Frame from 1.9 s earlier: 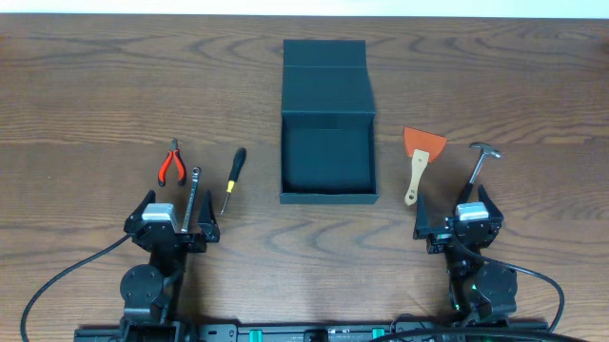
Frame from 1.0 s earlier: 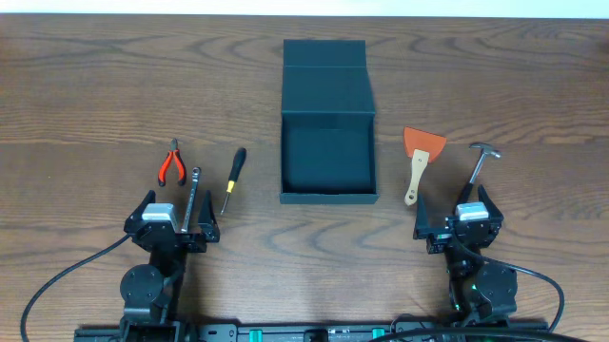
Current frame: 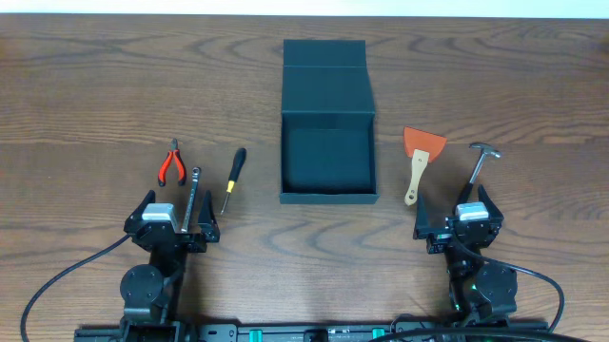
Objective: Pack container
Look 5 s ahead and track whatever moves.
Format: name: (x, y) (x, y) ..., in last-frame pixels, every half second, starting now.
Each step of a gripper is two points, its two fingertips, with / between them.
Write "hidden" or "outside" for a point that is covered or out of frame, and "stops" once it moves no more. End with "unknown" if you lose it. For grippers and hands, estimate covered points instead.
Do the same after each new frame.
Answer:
left gripper: (152, 191)/(208, 191) (151, 198)/(210, 196) (157, 197)/(216, 194) (168, 188)/(225, 187) (167, 191)/(225, 190) (164, 193)/(220, 192) stops
right gripper: (420, 195)/(481, 186) (421, 198)/(482, 193) (430, 200)/(492, 200) (451, 176)/(504, 196) (465, 130)/(504, 180) (477, 119)/(508, 176) (479, 124)/(507, 179) (473, 129)/(499, 181) (474, 135)/(493, 185) (475, 136)/(490, 183) (478, 130)/(489, 176)

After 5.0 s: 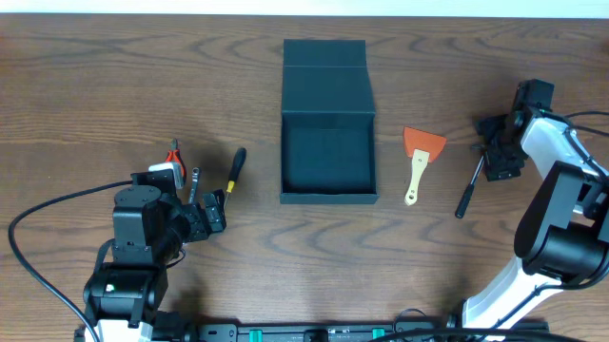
small claw hammer with black handle: (475, 181) (476, 184) (469, 186) (477, 194) (480, 196) (482, 197) (490, 193) (487, 183) (459, 169) (455, 189) (455, 189)
right gripper: (478, 130)/(489, 176) (478, 139)/(487, 169) (479, 144)/(485, 166) (480, 146)/(486, 166) (480, 147)/(486, 166) (480, 148)/(487, 166) (477, 146)/(487, 164) (463, 138)/(475, 153) (431, 125)/(445, 134) (413, 117)/(426, 123) (410, 117)/(430, 130)

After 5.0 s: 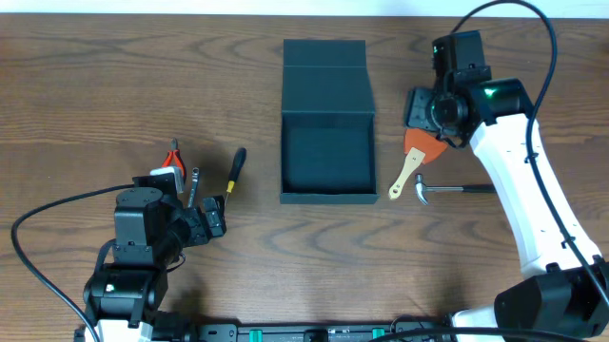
small claw hammer with black handle: (455, 189) (455, 189) (455, 189) hidden hidden hidden hidden (458, 174) stops
right gripper: (410, 117)/(430, 130) (401, 126)/(436, 155) (394, 142)/(437, 178) (393, 161)/(427, 192) (398, 171)/(425, 201) (407, 169)/(432, 201) (418, 162)/(447, 196) (432, 156)/(467, 190) (428, 166)/(465, 191) (423, 174)/(462, 192) (416, 177)/(452, 191)

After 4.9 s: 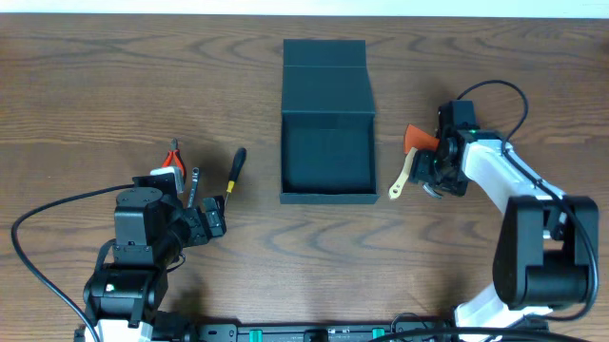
small claw hammer with black handle: (458, 174) (456, 167) (456, 167) (456, 167) (456, 166) (457, 161) hidden hidden hidden hidden (319, 136)
right gripper: (415, 177)/(453, 191) (421, 181)/(447, 189) (421, 181)/(446, 188) (421, 181)/(445, 188) (422, 182)/(446, 190) (425, 178)/(449, 185) (422, 158)/(445, 164) (414, 137)/(437, 141) (370, 147)/(391, 145) (355, 157)/(376, 159) (341, 167)/(361, 172)

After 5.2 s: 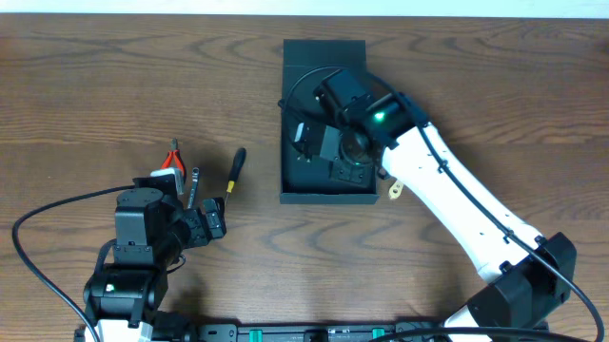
small claw hammer with black handle: (319, 136) (327, 152) (330, 157) (331, 159) stops
right gripper: (335, 171)/(355, 178) (341, 179)/(361, 185) (344, 180)/(363, 187) (345, 180)/(366, 189) (351, 163)/(380, 170) (367, 122)/(407, 121) (408, 116)/(468, 158) (397, 148)/(444, 186) (395, 157)/(437, 193) (394, 163)/(431, 198) (394, 166)/(429, 200)

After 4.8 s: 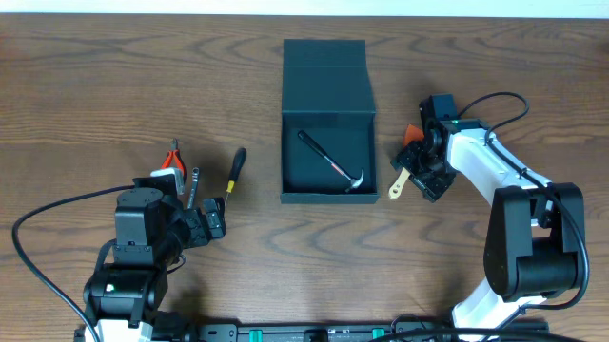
orange scraper with wooden handle: (417, 157) (418, 160) (420, 162) (436, 162) (439, 162) (437, 162) (382, 148) (327, 134) (310, 136) (317, 145) (325, 135)
right gripper: (394, 163)/(429, 198) (394, 170)/(428, 202) (402, 175)/(423, 194) (405, 174)/(423, 189) (405, 173)/(423, 188) (405, 173)/(423, 188) (378, 163)/(393, 177) (351, 152)/(362, 165) (341, 151)/(352, 163) (345, 153)/(356, 165) (352, 145)/(363, 158)

